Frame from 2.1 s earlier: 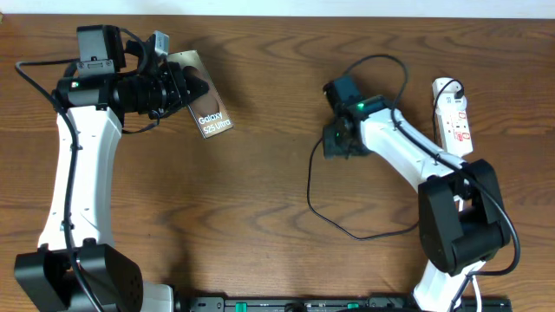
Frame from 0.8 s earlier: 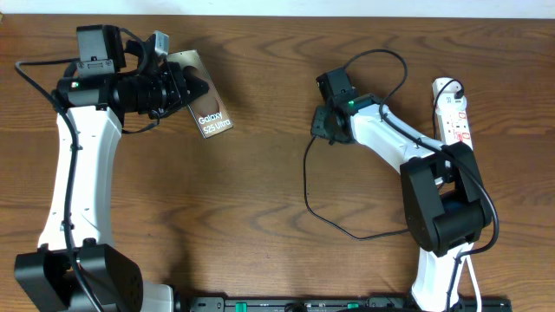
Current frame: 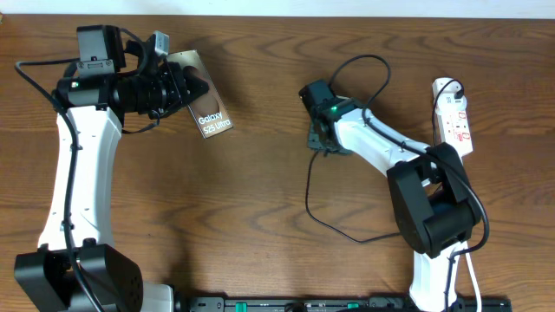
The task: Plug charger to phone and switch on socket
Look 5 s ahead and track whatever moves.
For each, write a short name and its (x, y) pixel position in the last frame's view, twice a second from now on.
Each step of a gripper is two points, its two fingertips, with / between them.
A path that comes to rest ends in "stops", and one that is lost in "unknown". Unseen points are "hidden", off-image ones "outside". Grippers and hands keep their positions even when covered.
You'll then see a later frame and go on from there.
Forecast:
Galaxy smartphone: (200, 94) (200, 94) (200, 94) (200, 94) (200, 94) (209, 87) (231, 72) (253, 56) (262, 57) (265, 56) (270, 55)
black charging cable: (387, 237) (388, 237) (387, 238) (387, 238) (387, 238) (386, 236) (385, 231) (383, 225) (381, 223) stops
robot's left gripper: (205, 87)/(206, 87) (205, 87)/(206, 87) (205, 87)/(206, 87) (205, 87)/(206, 87) (205, 87)/(206, 87) (205, 87)/(206, 87) (216, 61)/(216, 61) (257, 40)/(258, 40) (271, 52)/(271, 52) (275, 40)/(276, 40) (280, 50)/(281, 50)
robot's right gripper: (325, 143)/(339, 146) (327, 136)/(342, 142) (336, 137)/(338, 138) (340, 134)/(343, 135) (337, 135)/(344, 138) (338, 137)/(338, 137) (319, 116)/(319, 116) (304, 123)/(304, 123) (298, 127)/(298, 127) (293, 130)/(293, 130) (290, 131)/(290, 131)

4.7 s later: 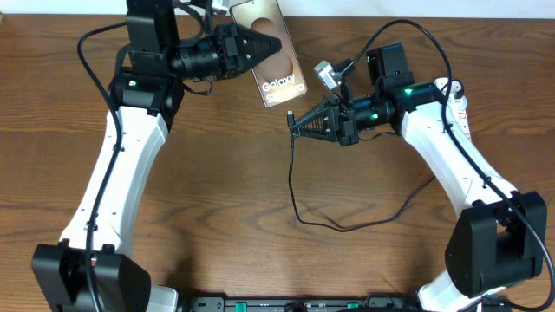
Galaxy smartphone: (269, 52) (271, 56) (272, 60) (273, 61) (273, 61) (271, 60) (270, 62) (270, 64) (257, 62) (257, 79) (268, 111)
robot's left gripper: (278, 44)/(279, 44) (281, 52)/(282, 51) (283, 55)/(283, 55) (283, 56)/(283, 56) (282, 55)/(283, 55) (281, 55)/(282, 54) (282, 57)/(282, 57) (280, 59)/(281, 59) (267, 45)/(268, 45) (253, 98)/(254, 97) (270, 111)/(272, 110)
robot's right gripper: (293, 129)/(293, 129) (290, 132)/(290, 132) (290, 132)/(290, 132) (290, 132)/(290, 132) (290, 132)/(290, 132) (288, 128)/(288, 128) (288, 128)/(288, 128) (287, 126)/(287, 126) (287, 126)/(287, 126) (286, 122)/(286, 122) (286, 120)/(286, 120)

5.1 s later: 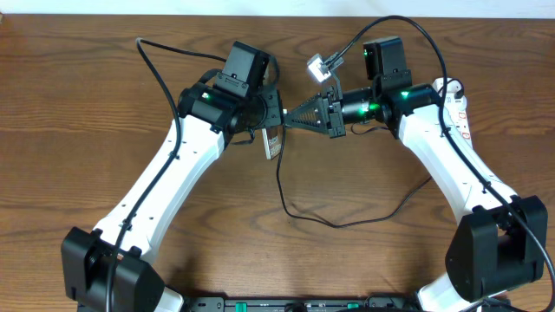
Galaxy smartphone: (271, 117) (264, 110) (274, 122) (275, 117) (278, 97) (262, 59) (272, 67) (277, 70) (273, 64) (248, 64) (245, 72)
black charging cable: (371, 220) (374, 225) (377, 237) (377, 237) (379, 234) (382, 227) (378, 221) (375, 221) (375, 221) (413, 253) (424, 263)
robot's left gripper: (271, 111)/(273, 110) (260, 102)/(262, 102) (280, 117)/(282, 117) (282, 111)/(284, 111) (284, 87)/(285, 87) (273, 45)/(274, 46) (286, 63)/(287, 63) (291, 67)/(291, 67) (282, 56)/(282, 57) (254, 62)/(255, 62) (253, 66)/(254, 66)
robot's right gripper: (286, 120)/(286, 120) (295, 130)/(295, 130) (284, 134)/(284, 134) (282, 136)/(282, 136) (289, 135)/(289, 135) (300, 138)/(300, 138) (293, 134)/(293, 134) (284, 141)/(284, 141) (287, 144)/(287, 144) (348, 155)/(348, 155) (346, 158)/(356, 155)

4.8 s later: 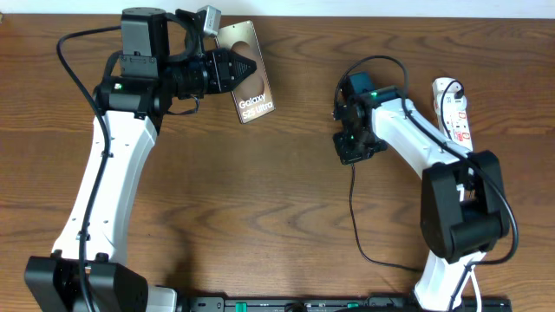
Galaxy smartphone: (245, 72) (245, 73) (245, 74) (245, 75) (245, 75) (246, 67) (258, 64) (276, 67) (279, 73) (281, 89) (292, 89)
black charging cable: (425, 263) (423, 264) (422, 264) (423, 265) (423, 265) (416, 263) (401, 251) (385, 233) (378, 221) stops
robot's left gripper: (253, 65)/(254, 65) (253, 66)/(254, 66) (253, 68)/(254, 67) (253, 68)/(254, 68) (253, 68)/(254, 68) (253, 65)/(254, 65) (264, 51)/(265, 52) (290, 63)/(291, 63) (288, 67)/(289, 67) (288, 87)/(288, 86) (297, 73)/(297, 73)
robot's right gripper: (350, 158)/(350, 158) (342, 166)/(362, 160) (338, 168)/(354, 167) (343, 175)/(347, 175) (347, 171)/(352, 172) (334, 172)/(334, 172) (308, 151)/(308, 151) (295, 152)/(295, 152) (298, 149)/(298, 149) (308, 173)/(308, 173) (316, 159)/(316, 159)

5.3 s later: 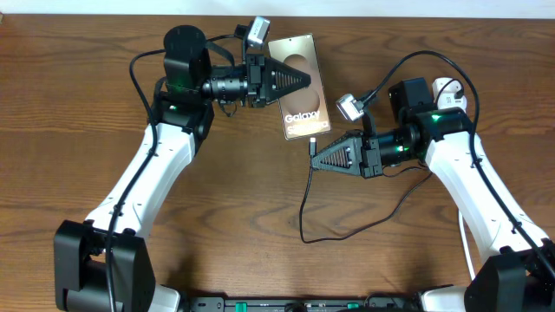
Galaxy smartphone: (300, 87) (299, 87) (299, 87) (299, 85) (298, 86) (297, 87) (297, 87) (297, 88) (293, 88) (279, 78) (266, 72)
black charging cable: (376, 223) (376, 223) (376, 223) (376, 223) (376, 223) (375, 223) (373, 223) (374, 223) (363, 224) stops
robot's left gripper: (308, 80)/(308, 80) (308, 81)/(308, 80) (308, 81)/(308, 80) (308, 79)/(308, 79) (308, 80)/(308, 79) (308, 81)/(308, 81) (307, 82)/(307, 82) (307, 84)/(307, 83) (307, 85)/(307, 85) (284, 70)/(285, 70) (283, 69)/(283, 69)
robot's right gripper: (313, 161)/(313, 161) (313, 160)/(313, 160) (313, 160)/(313, 160) (312, 158)/(312, 158) (311, 157)/(311, 157) (310, 157)/(310, 157) (304, 156)/(304, 156) (309, 153)/(309, 153) (310, 152)/(310, 152) (306, 156)/(326, 151) (309, 151)/(333, 144)

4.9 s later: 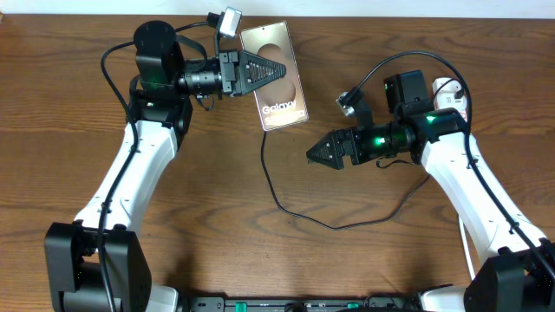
Galaxy smartphone: (275, 75) (229, 60) (213, 59) (206, 58) stops
black charging cable: (363, 224) (363, 224) (363, 224) (361, 224) (377, 231) (396, 242) (395, 242) (395, 242) (398, 242) (402, 245) (406, 249)
robot's left gripper: (283, 69)/(283, 69) (242, 54)/(242, 54) (218, 52)/(218, 51) (213, 50)/(213, 50) stops
robot's right gripper: (309, 154)/(333, 148) (298, 127)/(329, 119) (278, 68)/(304, 65) (262, 120)/(280, 118) (293, 164)/(300, 163) (329, 155)/(340, 152) (340, 135)/(364, 137) (339, 137)/(357, 143) (340, 135)/(354, 141) (351, 160)/(364, 165) (349, 156)/(357, 161)

